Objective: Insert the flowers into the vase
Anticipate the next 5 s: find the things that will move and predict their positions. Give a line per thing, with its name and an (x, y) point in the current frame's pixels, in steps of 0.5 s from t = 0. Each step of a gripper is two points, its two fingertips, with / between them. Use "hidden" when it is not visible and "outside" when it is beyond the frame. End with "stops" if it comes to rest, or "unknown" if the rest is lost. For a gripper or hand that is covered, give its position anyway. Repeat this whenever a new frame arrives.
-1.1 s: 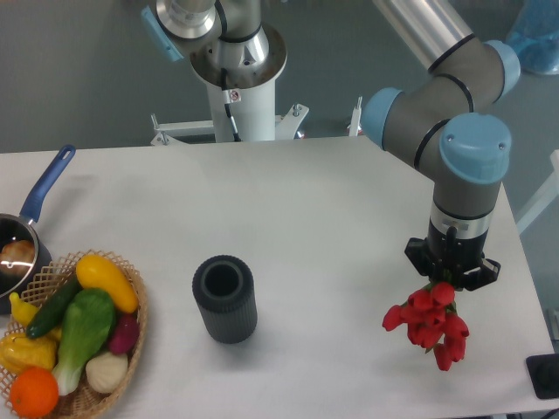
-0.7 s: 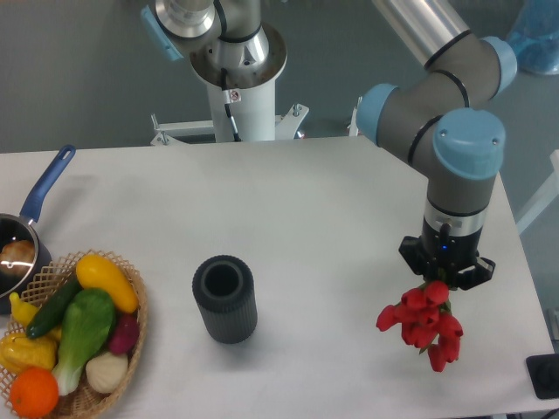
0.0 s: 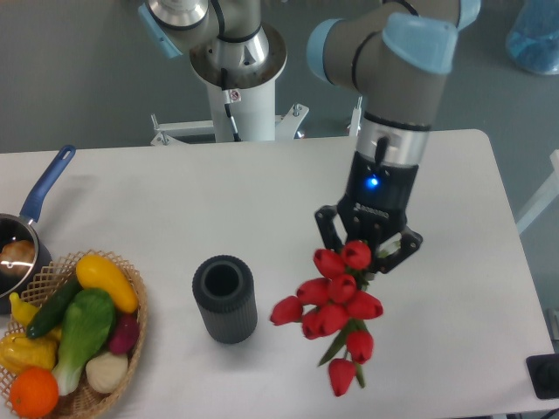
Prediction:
bouquet of red tulips: (335, 307) (272, 271) (228, 231) (210, 213) (203, 218) (206, 228) (208, 250) (211, 266) (218, 272) stops
gripper: (350, 286)/(350, 286) (279, 264)/(279, 264) (238, 237)/(238, 237) (215, 222)/(215, 222) (213, 228)/(213, 228) (212, 236)/(212, 236) (214, 257)/(214, 257) (218, 278)/(211, 269) (241, 290)/(211, 254) (278, 286)/(237, 246) (335, 258)/(286, 227)

